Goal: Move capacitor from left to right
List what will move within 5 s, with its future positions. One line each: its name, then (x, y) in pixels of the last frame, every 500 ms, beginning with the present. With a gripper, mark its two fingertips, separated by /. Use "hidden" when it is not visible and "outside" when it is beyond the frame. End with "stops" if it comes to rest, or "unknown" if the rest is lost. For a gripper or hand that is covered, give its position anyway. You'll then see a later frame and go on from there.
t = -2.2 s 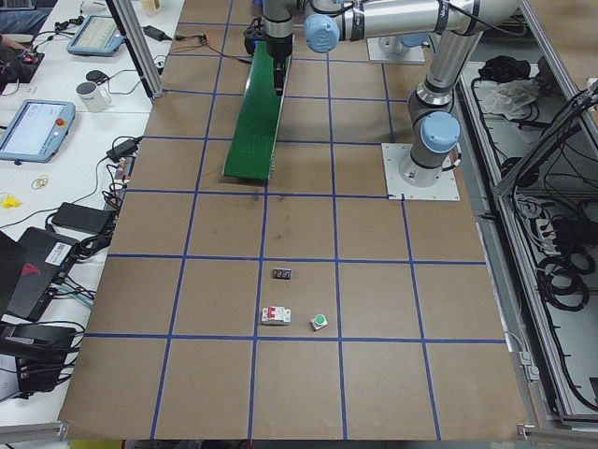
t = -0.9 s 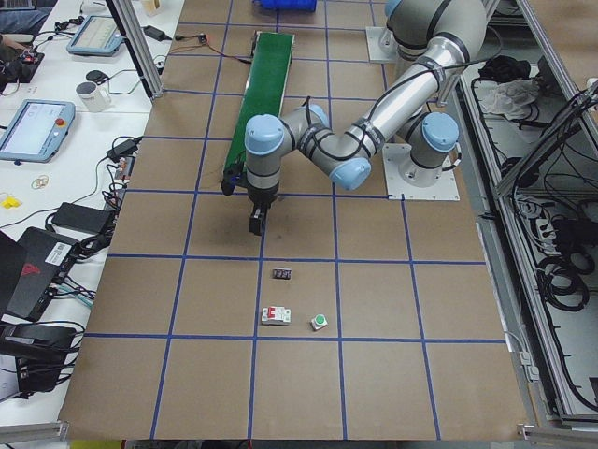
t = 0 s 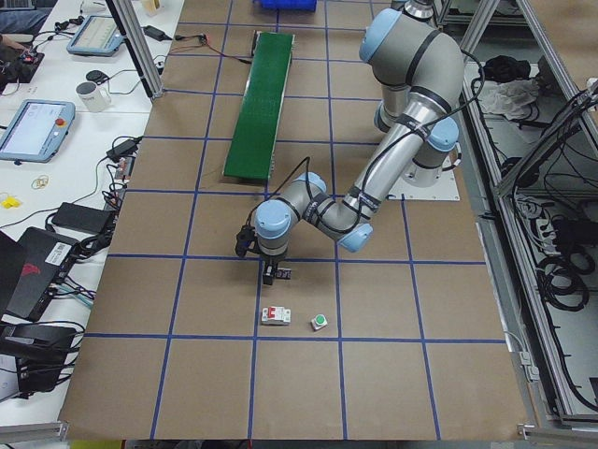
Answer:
dark cylindrical capacitor: (282, 273) (283, 274) (283, 275) (282, 268) (259, 208) (239, 158) (236, 150) (238, 156) (240, 157) (241, 151) (243, 146)
left gripper: (267, 284)/(270, 276) (272, 286)/(276, 277) (277, 287)/(281, 278) (278, 278)/(281, 269) (253, 213)/(258, 207) (233, 160)/(238, 155) (230, 154)/(235, 149) (234, 161)/(237, 155) (238, 160)/(239, 153) (241, 149)/(242, 142) (244, 137)/(245, 130)

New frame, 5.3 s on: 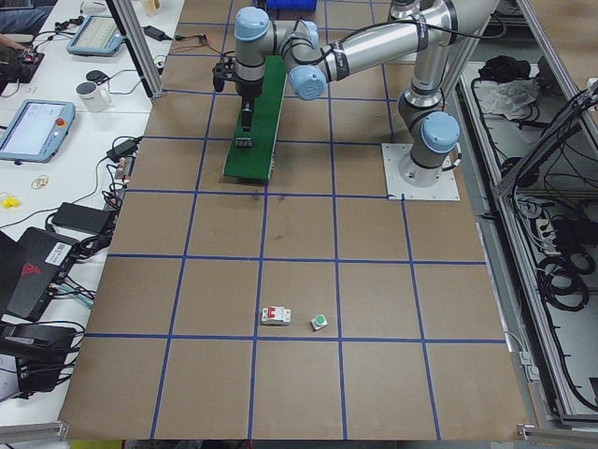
left gripper: (246, 131)/(247, 123) (246, 133)/(247, 125) (247, 135)/(248, 127) (249, 136)/(250, 129) (250, 138)/(251, 131) (248, 139)/(249, 132) (245, 141)/(247, 133) (249, 137)/(250, 129) (256, 129)/(257, 123) (263, 123)/(263, 116) (265, 120)/(265, 114)
right gripper: outside (271, 28)/(271, 23) (271, 30)/(271, 25) (270, 33)/(270, 28) (269, 36)/(269, 30) (269, 38)/(269, 33) (268, 40)/(268, 35) outside outside outside outside

